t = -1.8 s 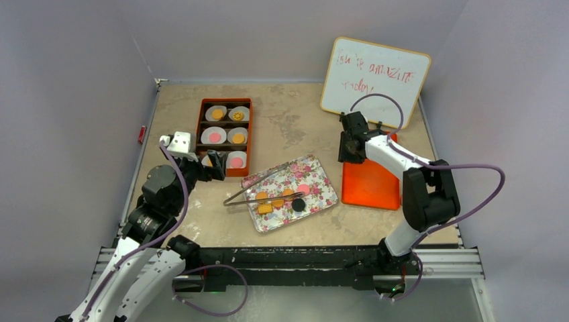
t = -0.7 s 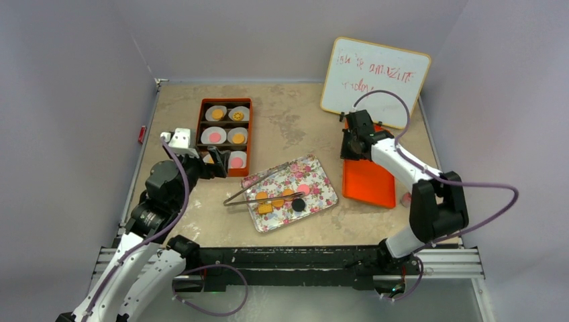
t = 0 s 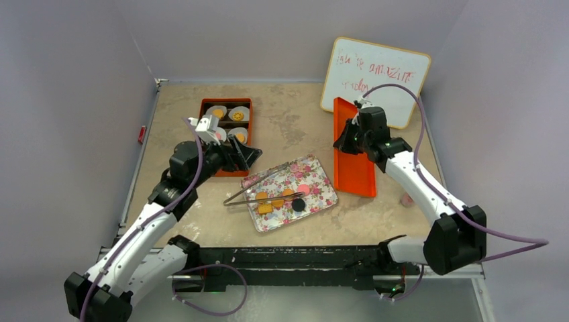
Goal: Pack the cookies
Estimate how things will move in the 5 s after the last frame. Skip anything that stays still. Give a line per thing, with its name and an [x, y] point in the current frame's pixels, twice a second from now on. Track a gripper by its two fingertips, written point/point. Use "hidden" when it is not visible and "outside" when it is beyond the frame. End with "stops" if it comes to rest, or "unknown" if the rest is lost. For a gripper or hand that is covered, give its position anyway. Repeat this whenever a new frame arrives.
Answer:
orange box lid: [355, 148] [345, 142] [336, 139] [332, 137] [330, 132] [325, 125] [316, 120] [313, 122] [309, 121] [306, 117] [307, 112]
robot's left gripper: [241, 149]/[260, 151] [280, 157]/[297, 160] [307, 150]/[322, 154] [319, 150]/[328, 153] [322, 145]/[324, 145] [309, 137]/[312, 138] [303, 134]/[306, 135] [303, 131]/[307, 133] [300, 128]/[304, 129] [281, 111]/[302, 120] [209, 102]/[236, 100]
robot's right gripper: [336, 144]/[336, 144] [327, 139]/[327, 139] [320, 137]/[320, 137] [317, 136]/[317, 136] [316, 130]/[318, 131] [312, 115]/[326, 114] [310, 102]/[327, 107] [299, 113]/[310, 116] [302, 110]/[303, 110] [300, 111]/[302, 112] [310, 106]/[311, 107]

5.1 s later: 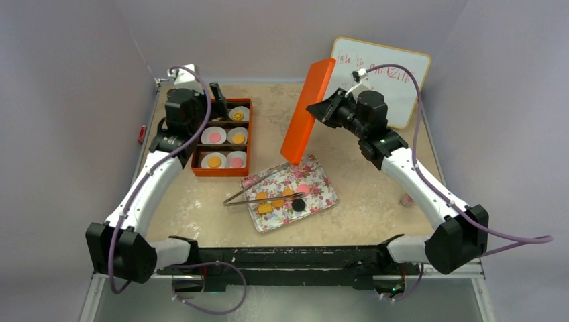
orange box lid: [308, 111] [302, 112] [298, 112] [296, 112] [287, 112] [258, 107] [245, 108] [248, 117] [251, 125] [255, 126] [256, 127]
orange box with cookies in paper cups: [223, 137] [223, 137] [223, 137] [240, 135] [255, 131] stops
robot's left gripper: [198, 103]/[225, 99] [179, 124]/[200, 113] [194, 131]/[212, 121] [210, 131]/[225, 120] [227, 130]/[241, 120] [195, 116]/[208, 103] [198, 124]/[211, 111] [211, 137]/[221, 122] [224, 141]/[234, 127] [227, 139]/[237, 125] [229, 140]/[238, 126]
robot's right gripper: [309, 107]/[310, 108] [306, 109]/[307, 110] [302, 110]/[303, 110] [301, 111]/[302, 111] [294, 111]/[295, 111] [270, 97]/[271, 97] [250, 104]/[251, 105] [259, 111]/[259, 112] [267, 109]/[268, 113] [270, 110]/[274, 117] [272, 109]/[280, 116]

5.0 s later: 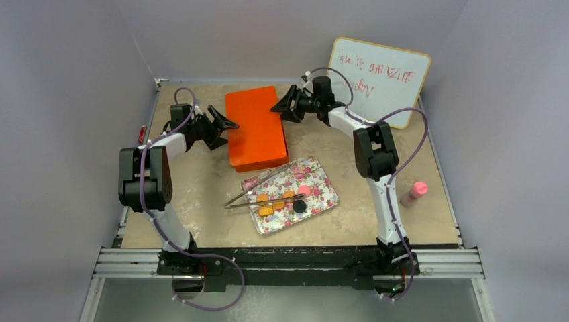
robot's left gripper: [229, 139]/[238, 126] [230, 140]/[239, 127] [231, 140]/[241, 127] [231, 138]/[241, 125] [233, 135]/[245, 122] [229, 134]/[242, 121] [228, 141]/[241, 128] [226, 127]/[238, 115] [226, 113]/[235, 104] [228, 108]/[236, 100] [229, 107]/[236, 100]
robot's right gripper: [272, 110]/[279, 117] [278, 105]/[289, 110] [286, 130]/[297, 133] [288, 143]/[297, 146] [288, 143]/[296, 145] [290, 151]/[296, 153] [290, 150]/[295, 152] [286, 136]/[294, 139] [281, 122]/[289, 125] [282, 126]/[291, 129] [285, 127]/[291, 130]

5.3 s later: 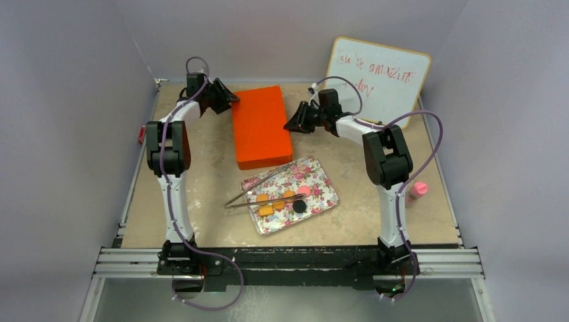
orange box lid: [261, 126] [253, 133] [246, 139] [248, 140] [248, 140] [249, 140] [251, 140] stops
orange box with cookies in paper cups: [261, 129] [253, 136] [246, 142] [248, 142] [248, 142] [249, 142] [251, 142] stops
robot's left gripper: [231, 106]/[238, 100] [235, 104]/[240, 101] [241, 106]/[246, 103] [244, 106]/[248, 104] [244, 106]/[249, 104] [246, 107]/[250, 105] [247, 109]/[254, 106] [225, 90]/[240, 85] [170, 106]/[195, 96] [163, 128]/[195, 122] [144, 147]/[177, 140]
robot's right gripper: [286, 129]/[289, 131] [271, 145]/[274, 146] [275, 144]/[281, 147] [290, 117]/[296, 122] [289, 117]/[293, 120] [292, 121]/[295, 123] [295, 121]/[299, 124] [312, 109]/[324, 115] [341, 117]/[364, 124] [393, 132]/[422, 143] [399, 143]/[430, 154]

